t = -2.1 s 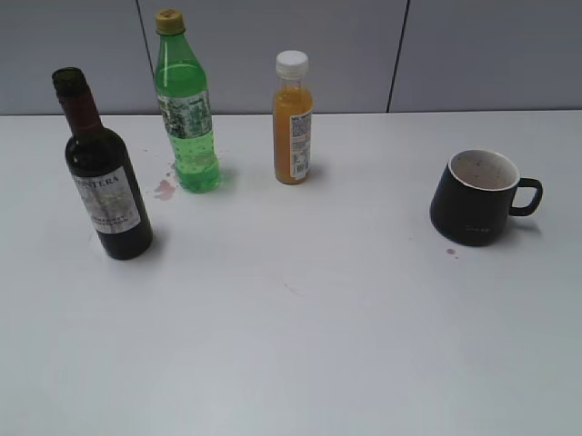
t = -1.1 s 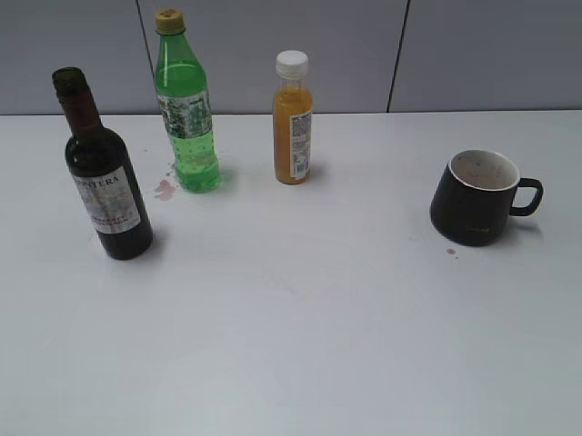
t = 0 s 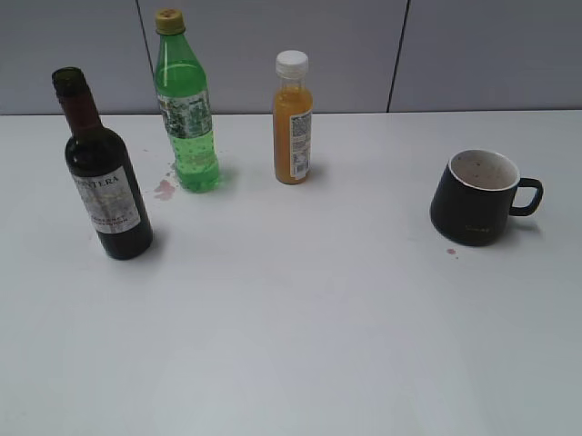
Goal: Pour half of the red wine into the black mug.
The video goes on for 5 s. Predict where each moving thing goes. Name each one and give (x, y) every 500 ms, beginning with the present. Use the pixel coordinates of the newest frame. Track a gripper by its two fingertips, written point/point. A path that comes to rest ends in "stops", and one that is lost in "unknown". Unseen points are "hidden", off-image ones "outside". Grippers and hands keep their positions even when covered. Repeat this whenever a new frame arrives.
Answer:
robot's right gripper: outside outside (515, 186)/(576, 178) (549, 213)/outside (553, 211)/outside (550, 202)/outside (543, 200)/outside (536, 202)/outside (531, 200)/(579, 197) (522, 194)/(568, 190) (516, 188)/(558, 183)

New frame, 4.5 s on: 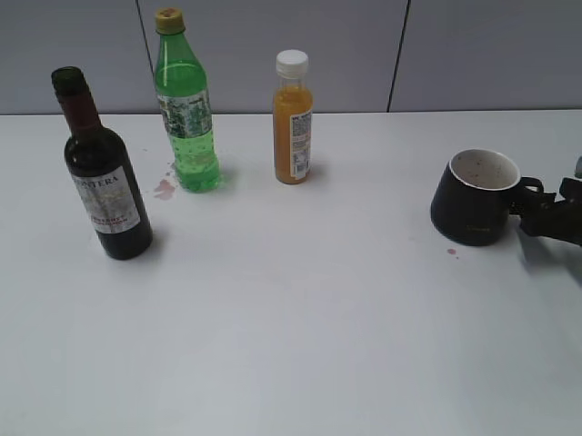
black mug: (479, 198) (479, 198) (478, 197) (482, 197) (469, 207) (396, 221) (323, 236) (281, 265) (279, 275) stops
robot's right gripper: (523, 194)/(569, 190) (517, 188)/(558, 183) (513, 184)/(548, 179) (521, 181)/(528, 179) (510, 180)/(513, 179) (439, 164)/(441, 162) (313, 187)/(314, 184) (268, 217)/(269, 215) (269, 227)/(270, 225) (277, 229)/(280, 220) (323, 237)/(327, 221)

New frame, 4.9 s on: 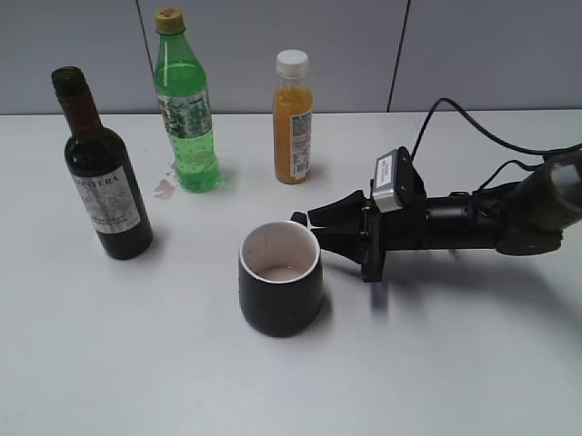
robot's right gripper: (307, 239)/(312, 222) (355, 225)/(359, 207) (423, 144)/(447, 125) (505, 112)/(552, 113) outside outside outside outside outside stops

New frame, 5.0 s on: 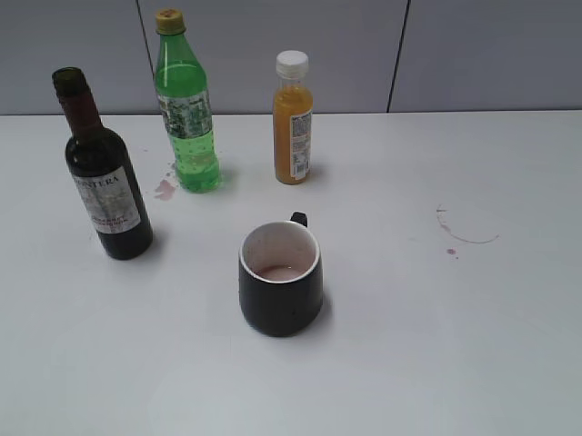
robot's left gripper: outside outside outside outside outside outside outside outside/(5, 140) (3, 158)/(65, 177) (43, 213)/(105, 226) (64, 199)/(123, 211)

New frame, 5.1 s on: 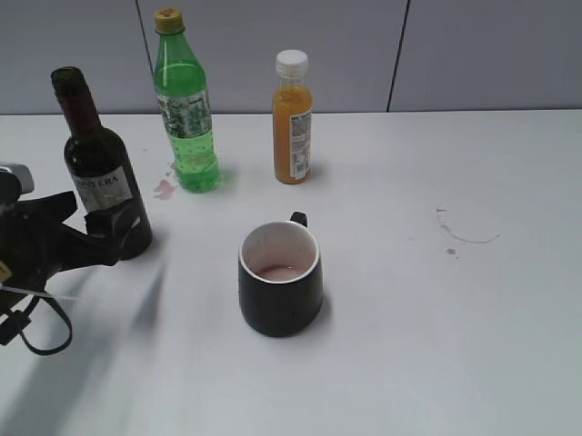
red wine bottle: (105, 174) (105, 174) (105, 174) (110, 168) (110, 167) (102, 184) (129, 200) (141, 210) (138, 216) (145, 213) (141, 205)
robot's left gripper: (71, 194)/(129, 205) (88, 178)/(143, 189) (100, 174)/(153, 184) (110, 168)/(154, 177) (112, 168)/(152, 176) (102, 186)/(146, 195) (127, 201)/(175, 210) (138, 220)/(188, 232) (121, 220)/(171, 238) (127, 203)/(174, 231) (122, 182)/(160, 219)

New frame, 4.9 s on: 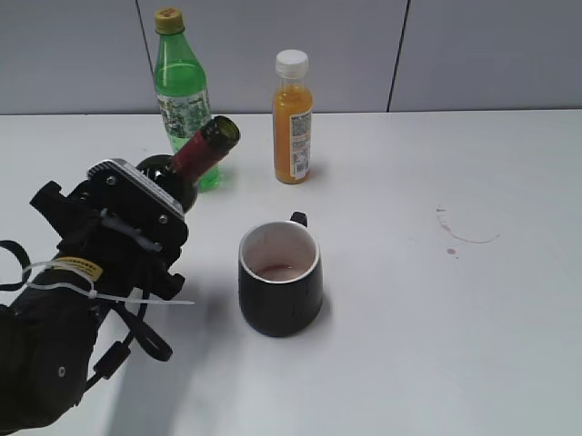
red wine bottle: (142, 205) (137, 204) (134, 204) (138, 206) (139, 197) (137, 195) stops
robot's left gripper: (123, 185)/(164, 219) (123, 178)/(153, 219) (115, 173)/(136, 217) (125, 171)/(136, 217) (129, 155)/(134, 200) (129, 154)/(132, 199) (129, 153)/(130, 198) stops

